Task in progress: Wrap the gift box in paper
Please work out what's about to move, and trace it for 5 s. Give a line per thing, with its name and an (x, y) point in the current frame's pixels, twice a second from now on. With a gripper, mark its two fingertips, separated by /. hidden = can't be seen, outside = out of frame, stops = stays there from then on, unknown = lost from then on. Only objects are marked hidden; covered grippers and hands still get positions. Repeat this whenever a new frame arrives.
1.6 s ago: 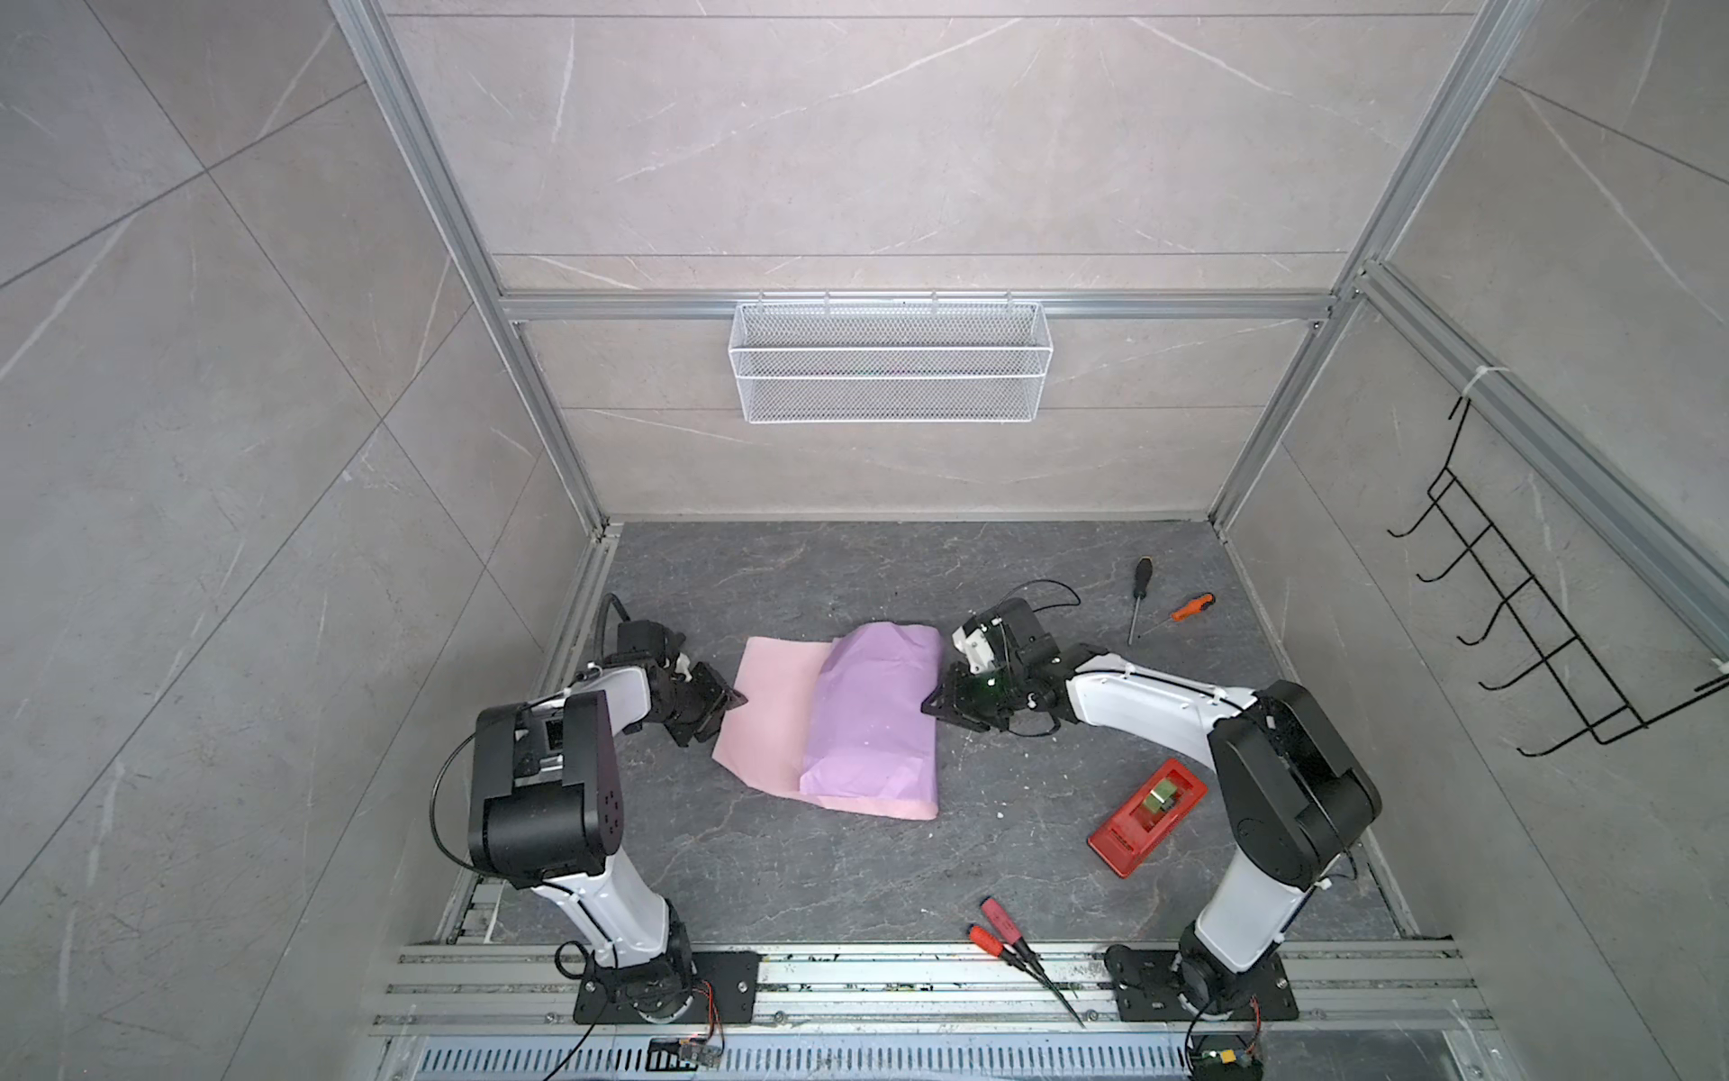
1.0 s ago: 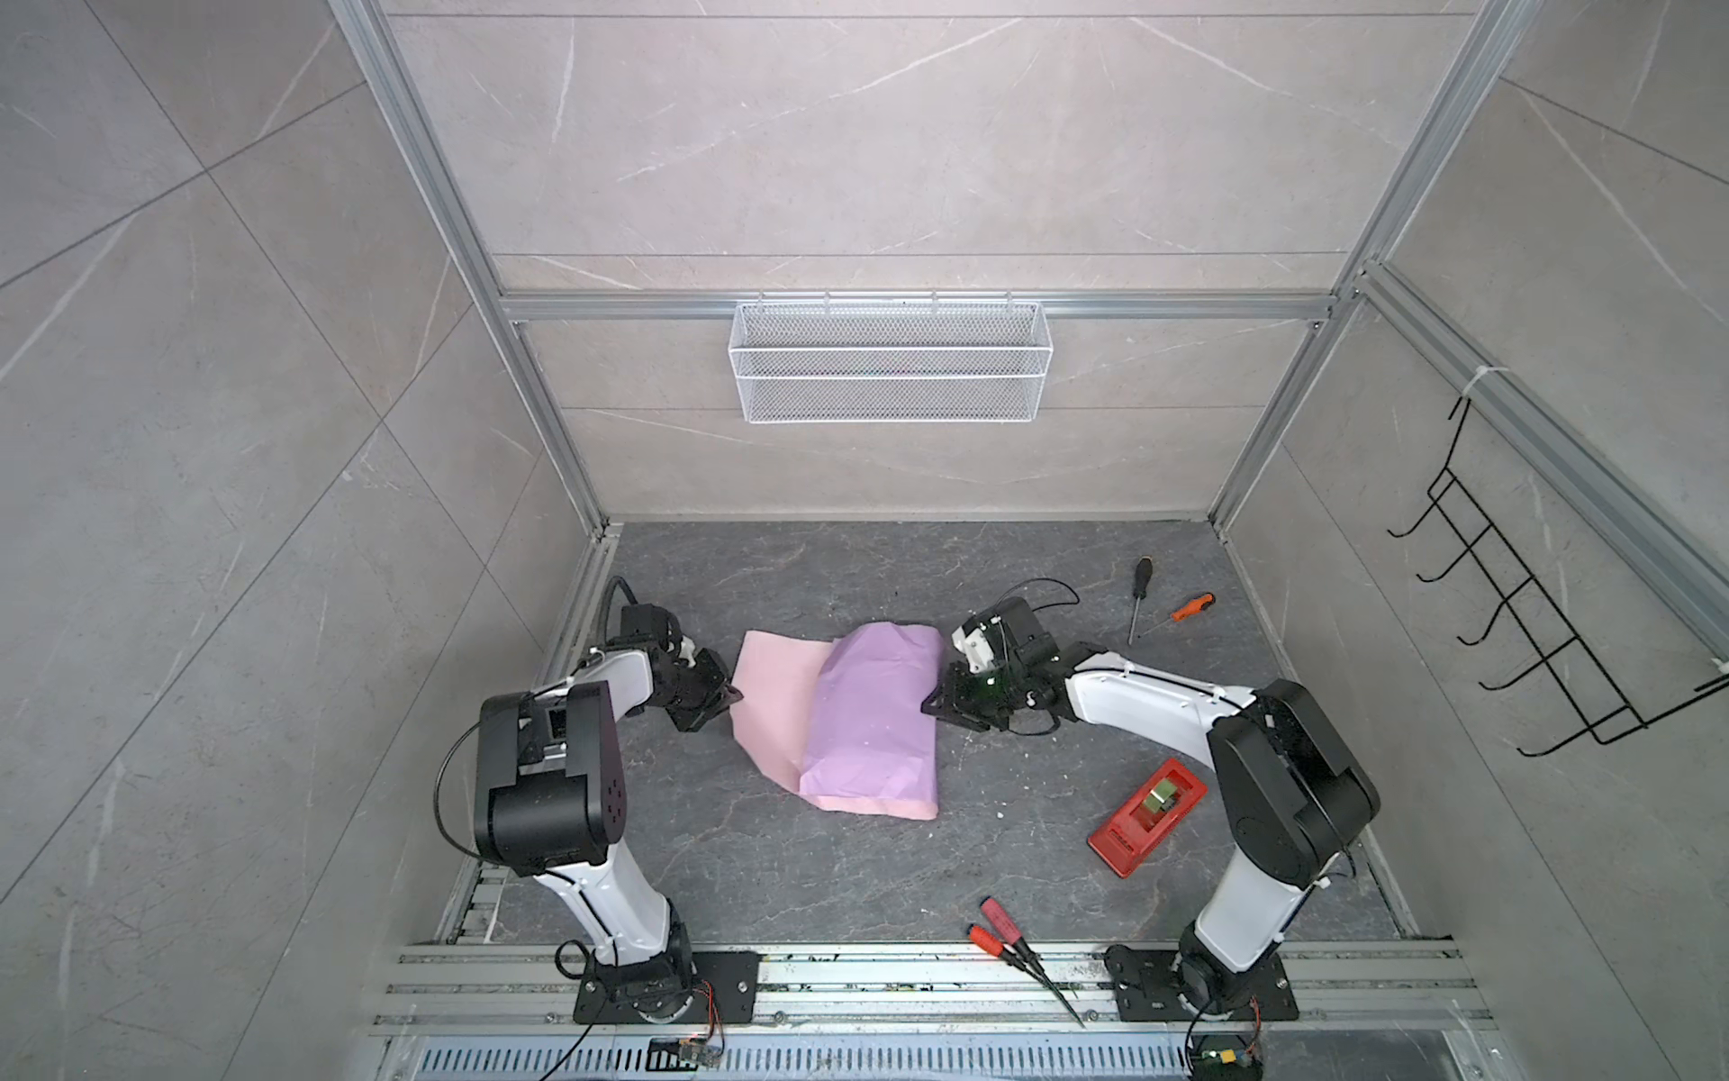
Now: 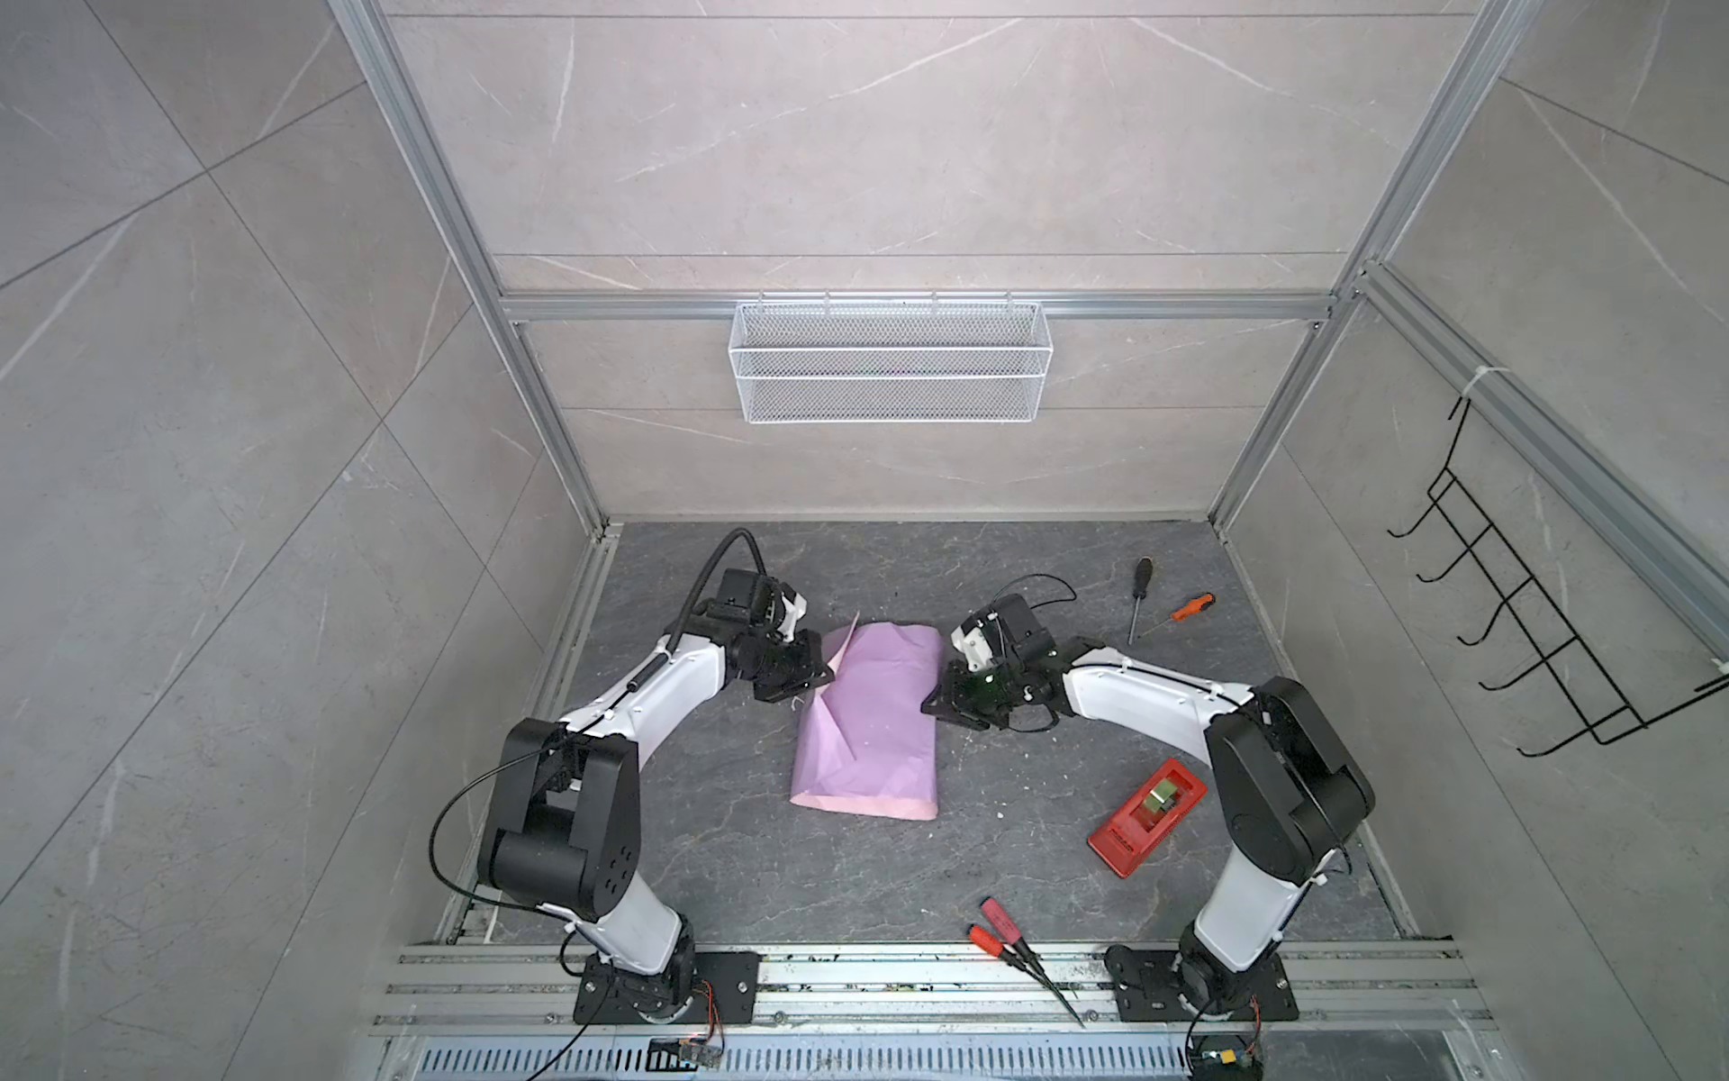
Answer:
purple and pink wrapping paper: (873, 722) (877, 722) (882, 723) (886, 724) (886, 726) (886, 727) (889, 730) (889, 730) (898, 734) (910, 740) (910, 740)
robot's left gripper: (831, 676)/(833, 676) (869, 680)/(871, 680) (901, 682)/(903, 682) (907, 693)/(909, 693) (904, 700)/(906, 701) (908, 703)/(909, 703) (914, 693)/(916, 694) (913, 704)/(915, 704) (923, 707)/(924, 708) (935, 717)/(936, 717) (935, 717)/(937, 717)

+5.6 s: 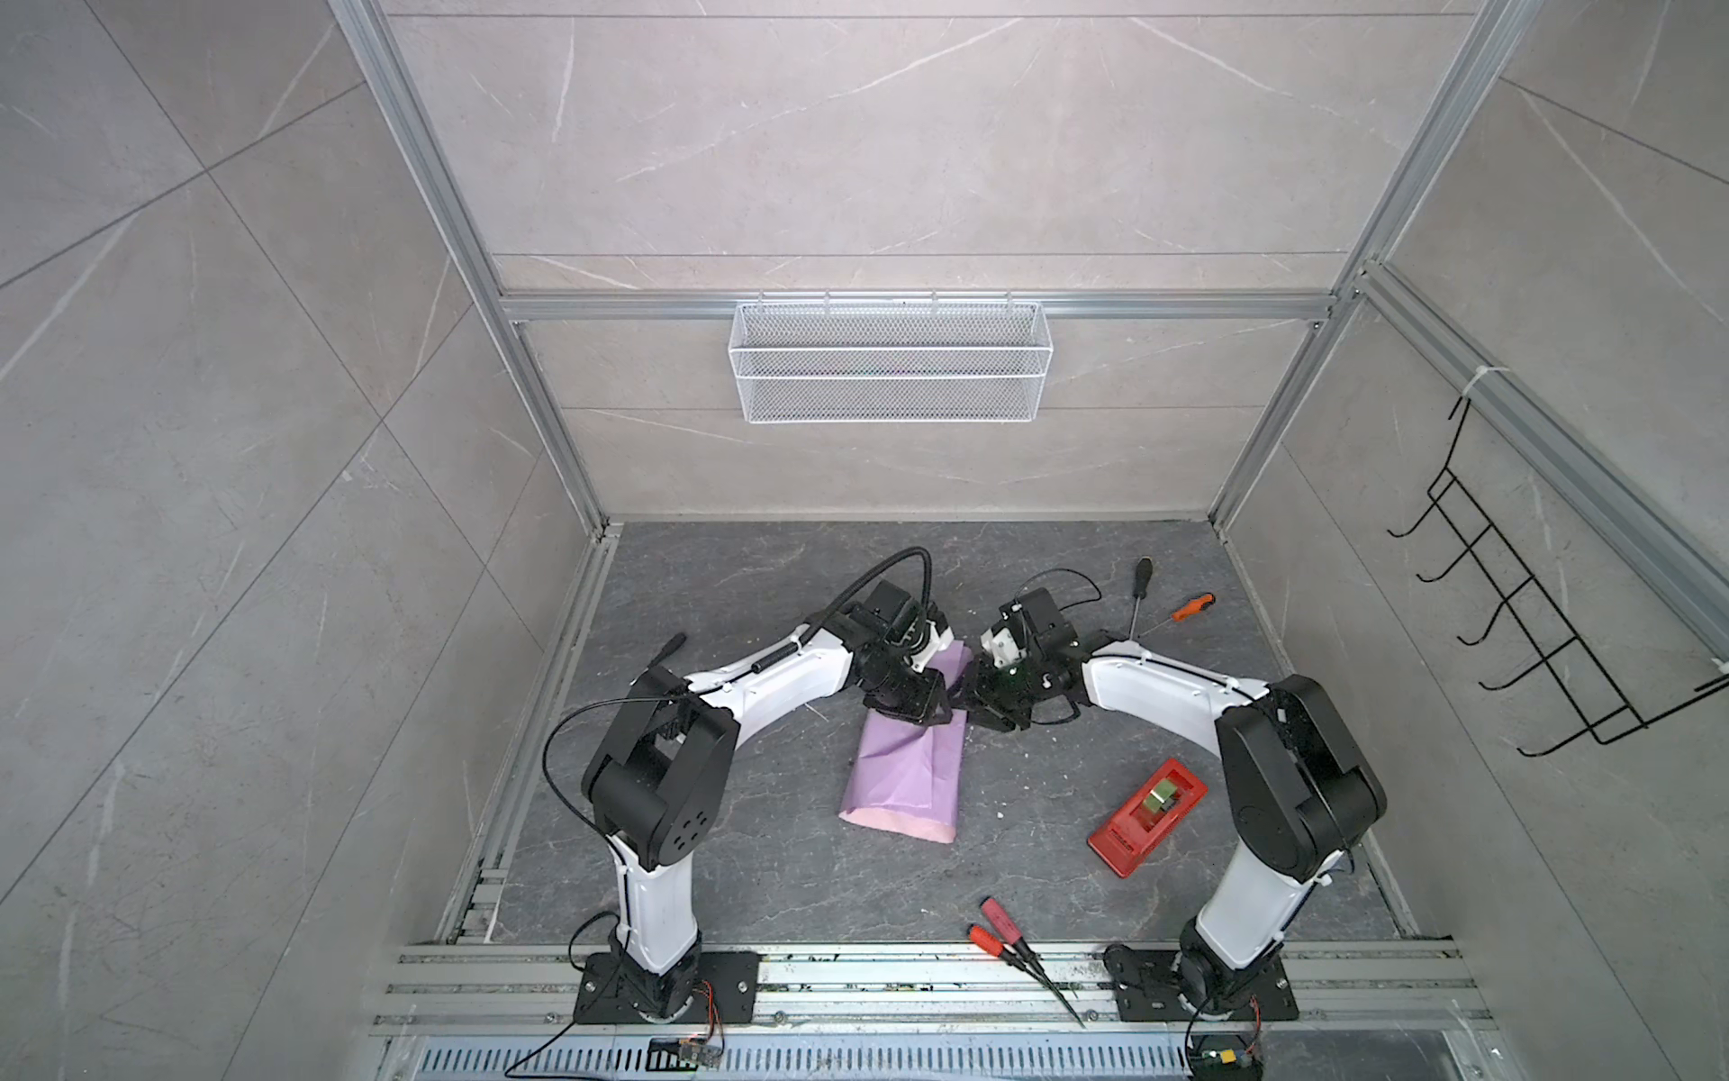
red tape dispenser: (1145, 816) (1145, 816) (1145, 816) (1145, 816) (1145, 816) (1145, 816) (1145, 816) (1145, 816) (1120, 782) (1071, 712) (1051, 676)
robot's left gripper: (935, 717)/(951, 721) (935, 717)/(953, 721) (935, 716)/(959, 722) (880, 665)/(917, 673) (859, 720)/(910, 735) stops
robot's right gripper: (943, 706)/(963, 718) (942, 705)/(966, 720) (944, 710)/(963, 722) (945, 710)/(963, 720) (945, 708)/(963, 719) (968, 713)/(1010, 733) (1123, 727)/(1194, 770) (1131, 776)/(1196, 821) (1118, 778)/(1157, 807) (1046, 673)/(1082, 692) (1041, 648)/(1087, 669)

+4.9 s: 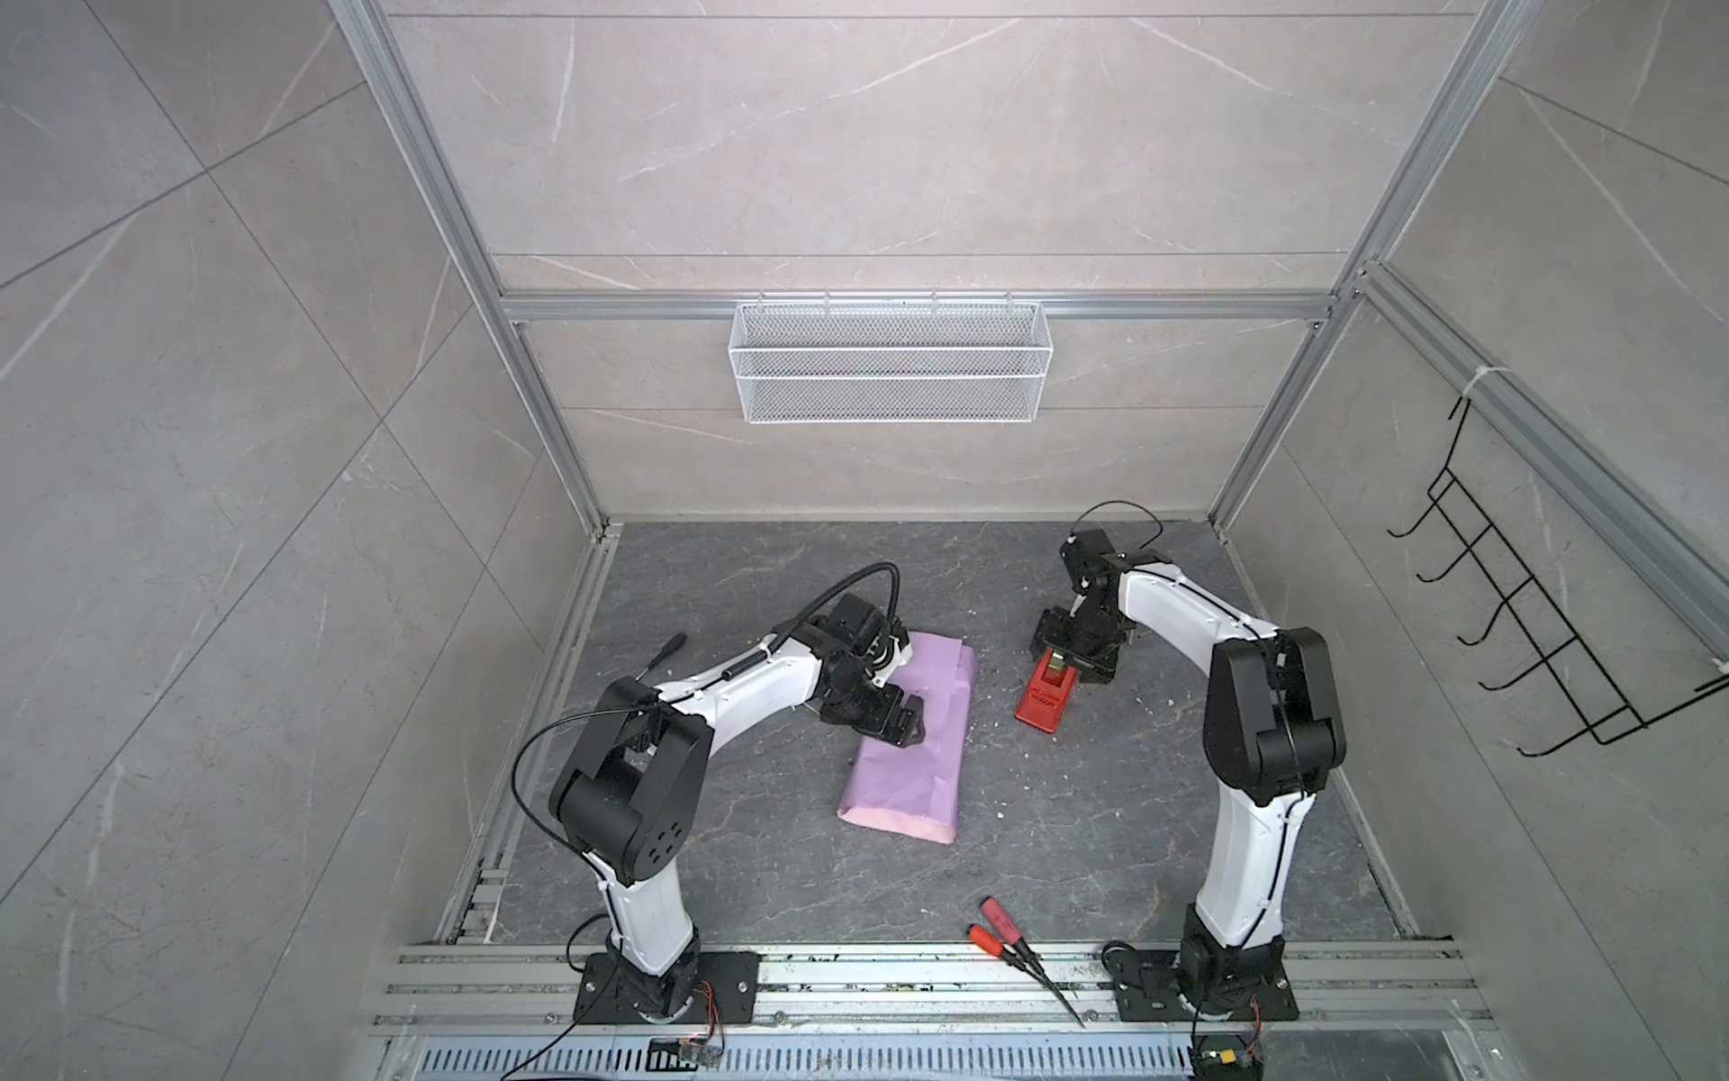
robot's right gripper: (1037, 657)/(1082, 677) (1085, 659)/(1104, 677) (1062, 668)/(1072, 684) (1052, 680)/(1060, 695) (1046, 676)/(1051, 688) (1044, 683)/(1044, 684) (1042, 651)/(1043, 652) (1046, 618)/(1046, 619) (1044, 638)/(1044, 639) (1042, 625)/(1042, 626) (1035, 682)/(1035, 682)

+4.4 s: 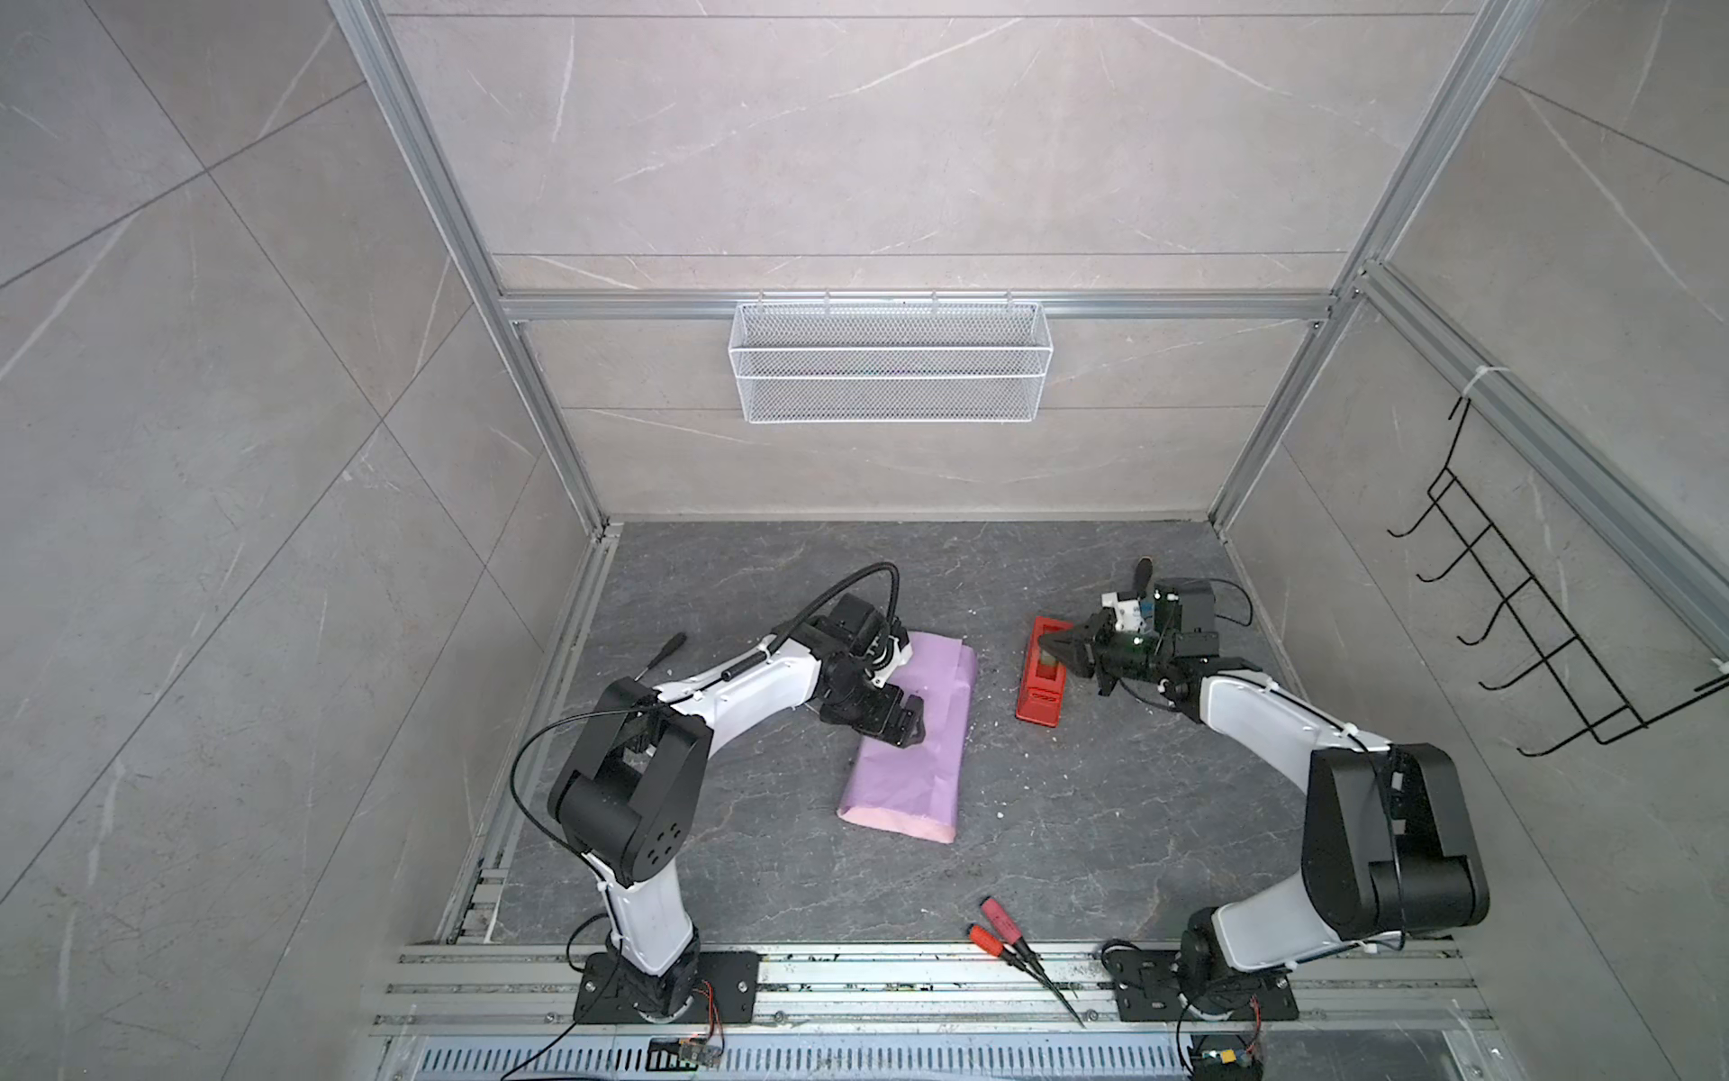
robot's right gripper: (1040, 639)/(1040, 639) (1038, 661)/(1039, 662) (1036, 731)/(1037, 732) (1038, 731)/(1038, 732) (1041, 747)/(1042, 748) (967, 714)/(968, 714) (936, 724)/(937, 724) stops

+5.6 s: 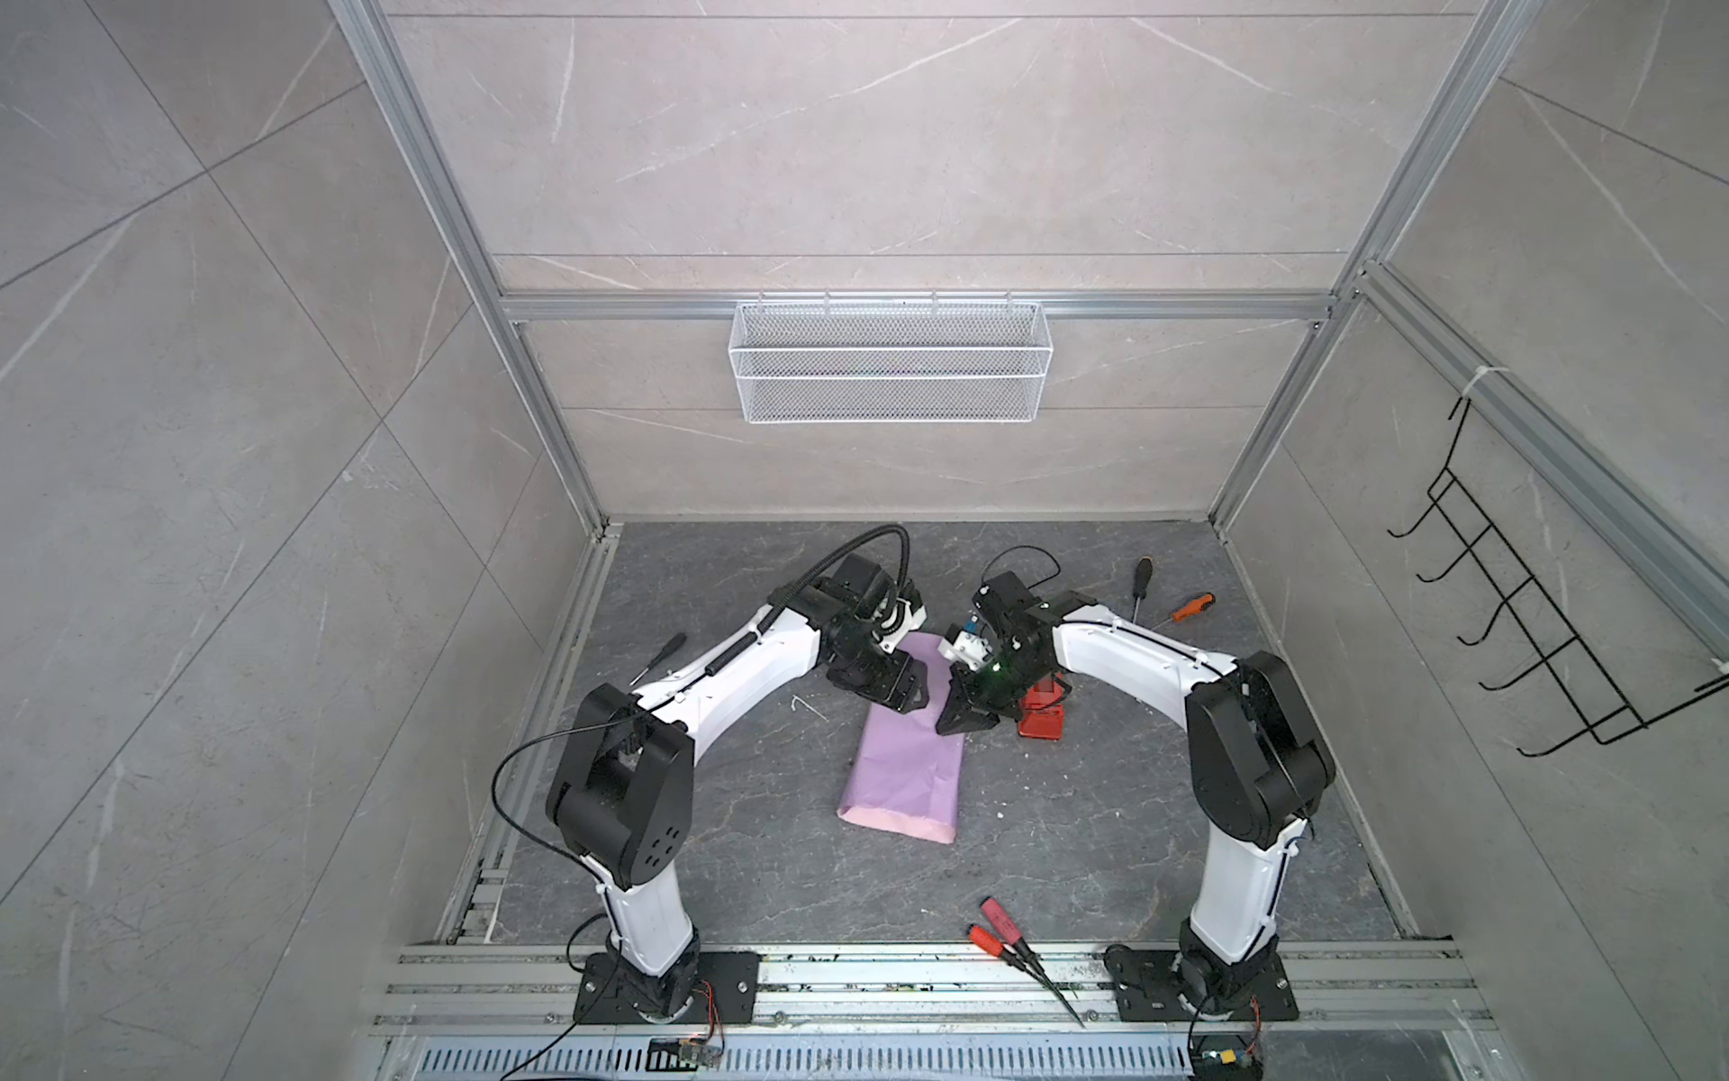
robot's left gripper: (884, 685)/(924, 700) (925, 698)/(927, 698) (937, 715)/(938, 715) stops

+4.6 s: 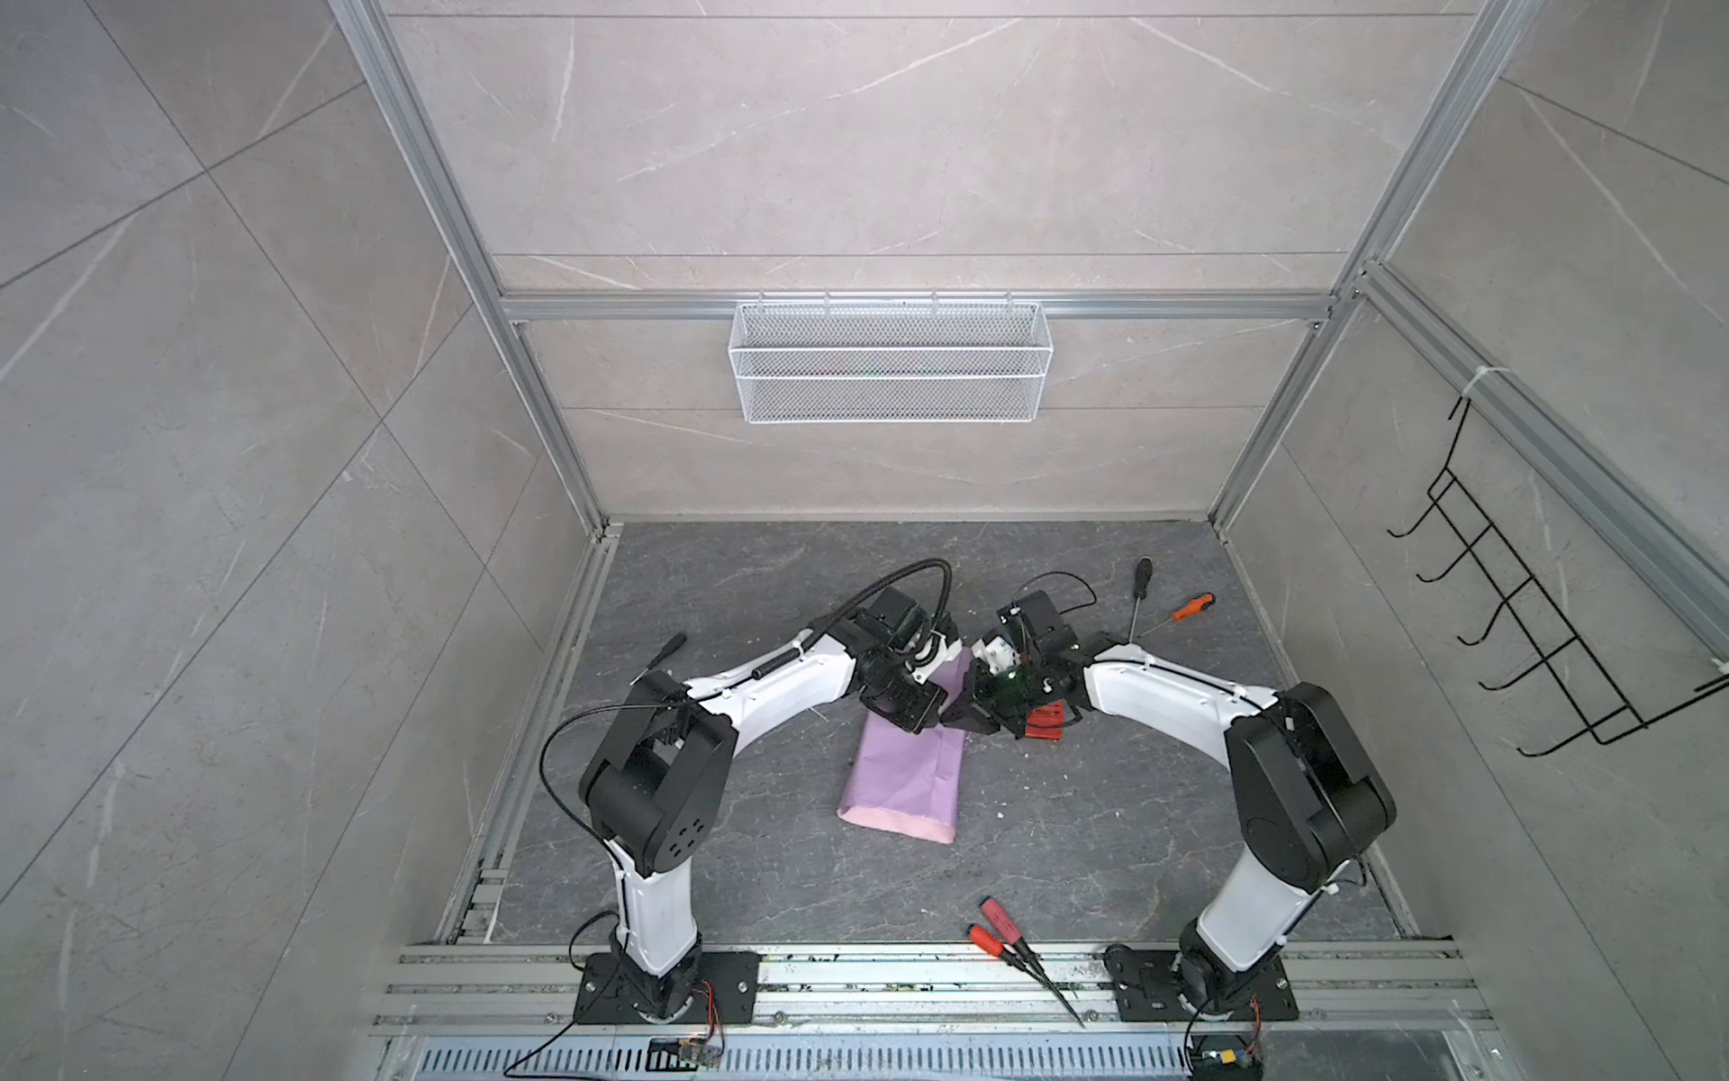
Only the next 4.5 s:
purple and pink wrapping paper: (910, 738) (910, 738) (910, 738) (910, 738) (910, 738) (910, 738) (905, 738) (894, 711) (894, 689) (894, 689)
robot's left gripper: (933, 722)/(935, 722) (934, 722)/(935, 723) (934, 722)/(935, 723) (934, 721)/(935, 722) (926, 691)/(952, 705) (850, 683)/(903, 704) (829, 734)/(880, 742) (856, 712)/(899, 710) (845, 683)/(895, 682) (809, 679)/(858, 694)
robot's right gripper: (942, 721)/(942, 722) (947, 738)/(948, 738) (953, 731)/(954, 731) (977, 768)/(977, 769) (985, 755)/(986, 755) (977, 751)/(978, 752) (958, 764)/(959, 765) (943, 729)/(944, 730) (947, 701)/(948, 702) (958, 693)/(962, 694)

